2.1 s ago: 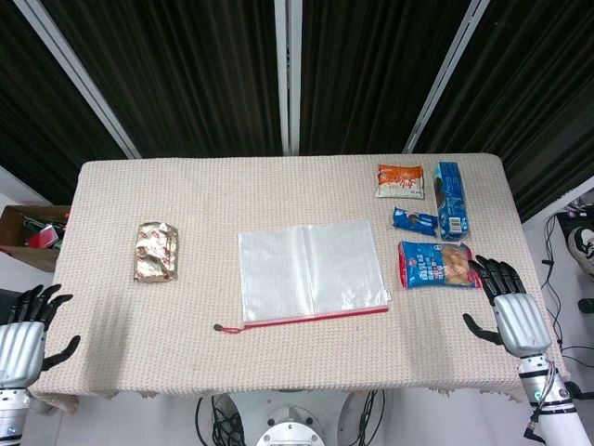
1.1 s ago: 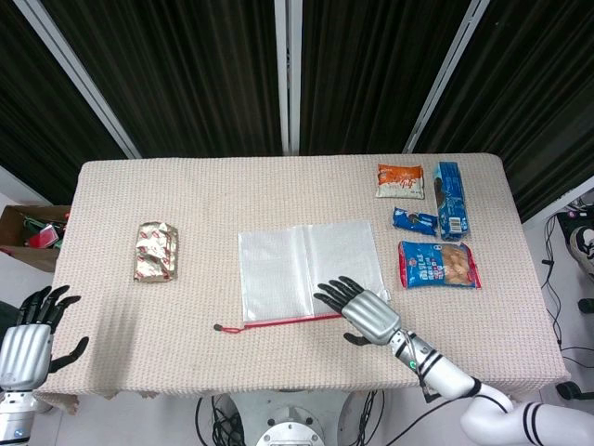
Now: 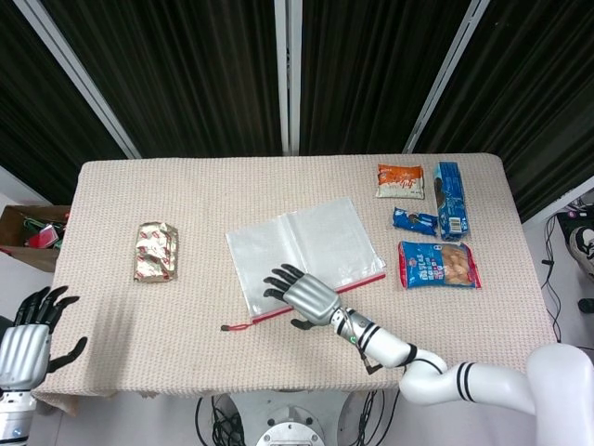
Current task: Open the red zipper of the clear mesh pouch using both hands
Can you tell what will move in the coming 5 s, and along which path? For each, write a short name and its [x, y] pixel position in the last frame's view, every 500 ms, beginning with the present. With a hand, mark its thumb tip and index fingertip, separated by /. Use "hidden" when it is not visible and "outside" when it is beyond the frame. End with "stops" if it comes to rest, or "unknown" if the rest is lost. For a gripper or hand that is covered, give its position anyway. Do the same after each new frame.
clear mesh pouch with red zipper: [304, 258] [304, 258] [304, 258] [304, 258] [304, 259] [303, 259] [297, 259] [294, 258] [291, 258] stops
left robot hand: [85, 338]/[79, 297] [84, 339]/[78, 299] [84, 339]/[77, 299] [83, 340]/[76, 300] [82, 341]/[75, 301] [102, 332]/[98, 291] [170, 308]/[174, 270] [223, 300]/[229, 269] [238, 306]/[239, 278] [233, 304]/[237, 281] [230, 303]/[235, 282]
right robot hand: [291, 321]/[264, 295] [268, 328]/[245, 308] [251, 334]/[233, 320] [252, 337]/[239, 329] [247, 337]/[239, 333] [242, 328]/[235, 325] [239, 316]/[232, 313] [236, 303]/[230, 299] [234, 301]/[228, 297] stops

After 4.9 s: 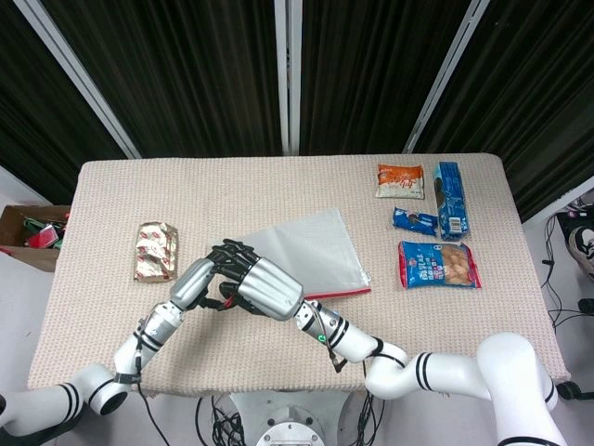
clear mesh pouch with red zipper: [290, 258] [287, 260] [286, 259] [284, 258] [279, 259] [275, 258] [269, 255] [264, 251] [265, 248] [270, 251] [270, 254]
left robot hand: [231, 303]/[236, 282] [229, 303]/[235, 282] [231, 301]/[236, 283] [235, 297]/[236, 285] [238, 293]/[233, 286] [234, 288]/[228, 281] [224, 279]/[217, 273] [211, 272]/[204, 266] [204, 270]/[196, 264] [207, 277]/[210, 268] [182, 291]/[188, 260]
right robot hand: [232, 297]/[226, 295] [229, 299]/[223, 296] [232, 299]/[226, 296] [243, 297]/[237, 293] [254, 292]/[248, 287] [263, 290]/[258, 286] [283, 288]/[279, 284] [321, 283]/[316, 279] [363, 278]/[358, 274] [371, 281]/[367, 276] [418, 282]/[407, 241]

